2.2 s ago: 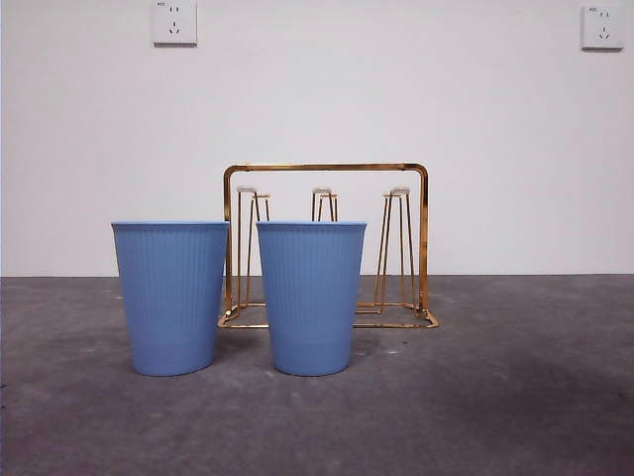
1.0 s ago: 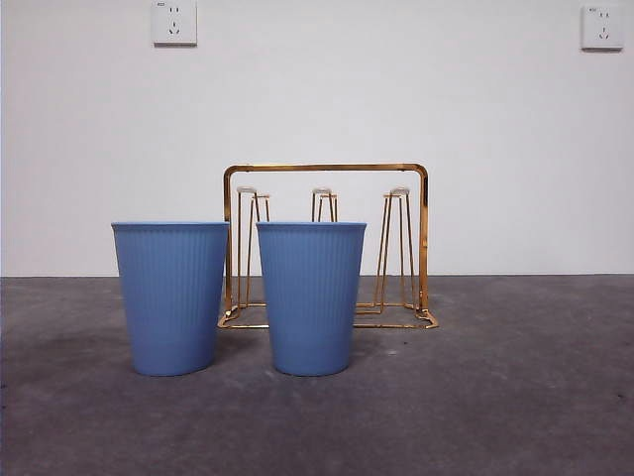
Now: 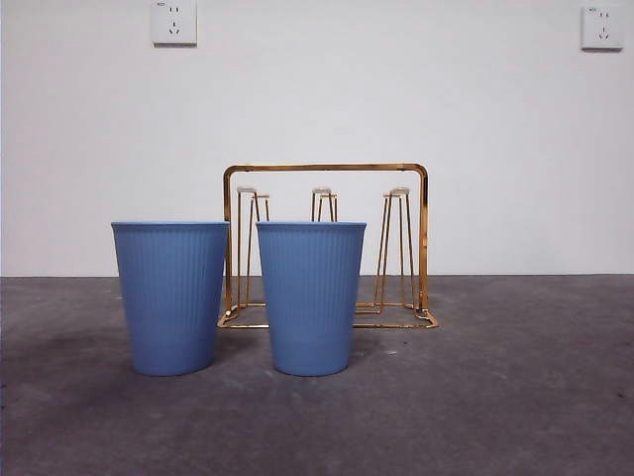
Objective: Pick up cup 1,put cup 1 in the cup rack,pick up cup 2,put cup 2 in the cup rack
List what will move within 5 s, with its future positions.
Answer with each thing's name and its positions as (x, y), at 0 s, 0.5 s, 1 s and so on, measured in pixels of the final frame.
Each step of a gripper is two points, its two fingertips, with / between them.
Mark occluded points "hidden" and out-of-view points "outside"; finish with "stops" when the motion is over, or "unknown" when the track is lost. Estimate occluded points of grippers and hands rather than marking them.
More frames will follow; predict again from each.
blue ribbed cup: (311, 296) (311, 296) (311, 296) (311, 296) (334, 219) hidden hidden hidden hidden hidden hidden
right gripper: outside (407, 11)/(492, 92) (313, 170)/(399, 199) (337, 260)/(373, 273) (380, 186)/(389, 189) outside outside outside outside outside outside

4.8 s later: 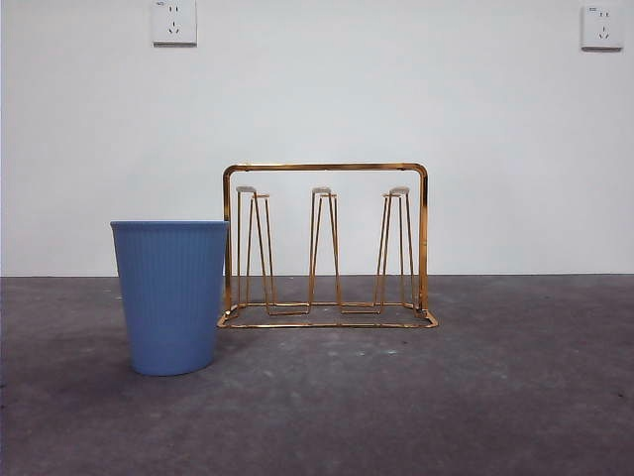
blue ribbed cup: hidden hidden hidden hidden hidden (409, 35) (410, 98) (409, 144) (403, 187) (400, 224) (401, 238)
left gripper: outside outside outside outside outside outside (388, 98)/(437, 88) (388, 121)/(436, 114) (385, 165)/(431, 161) (382, 200)/(427, 198) (382, 216)/(426, 211)

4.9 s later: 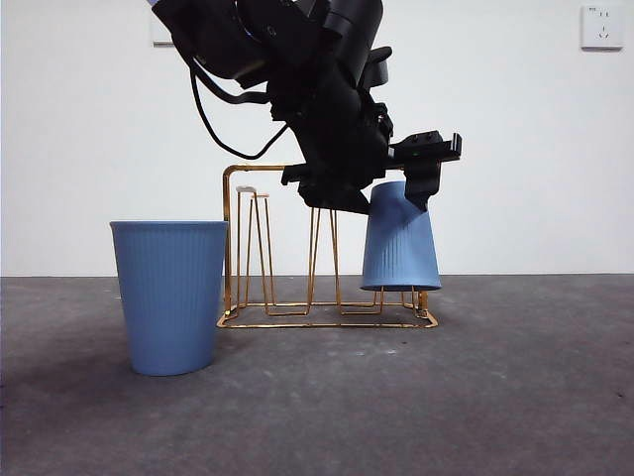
blue ribbed cup: (171, 296) (171, 296) (171, 296) (171, 296) (171, 296) (171, 296) (168, 292) (182, 220) (275, 22) hidden hidden
left gripper: (381, 215)/(426, 211) (383, 218)/(428, 210) (379, 258)/(448, 245) (430, 186)/(512, 132) outside outside outside outside outside outside outside
right gripper: outside outside outside outside outside (191, 127)/(284, 183) (176, 233)/(255, 257) (209, 257)/(217, 260) outside outside outside

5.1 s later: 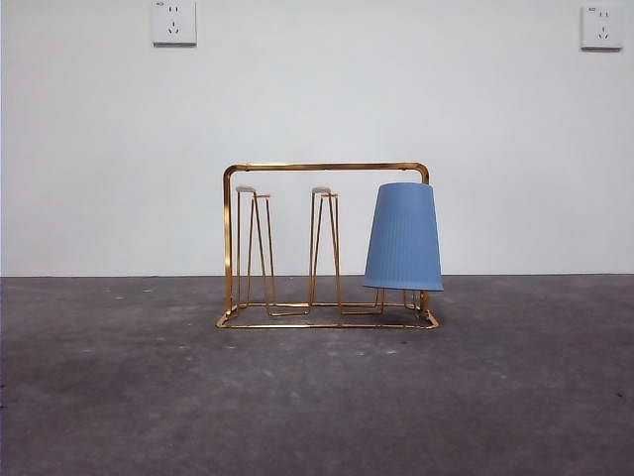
blue ribbed cup: hidden hidden hidden hidden (245, 0) (237, 55) (242, 117) (249, 164) (251, 216) (247, 234) (244, 236)
left gripper: outside outside outside outside outside (209, 46)/(277, 49) (217, 115)/(280, 120) (227, 161)/(289, 169) (229, 214)/(287, 222) (224, 231)/(284, 240) (219, 234)/(281, 242)

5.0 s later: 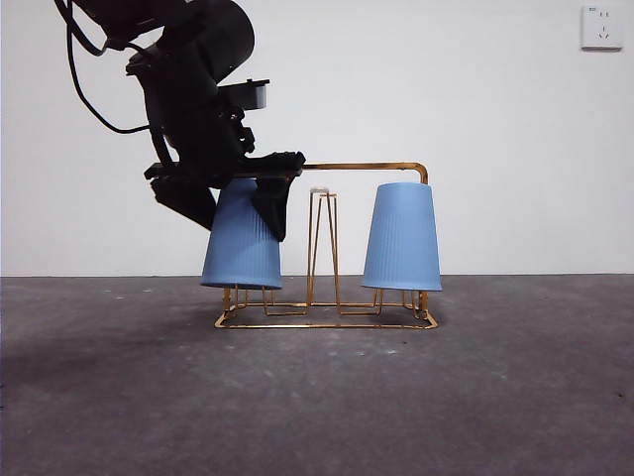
left gripper: (219, 234)/(281, 242) (191, 274)/(267, 278) outside outside outside outside outside outside outside outside outside

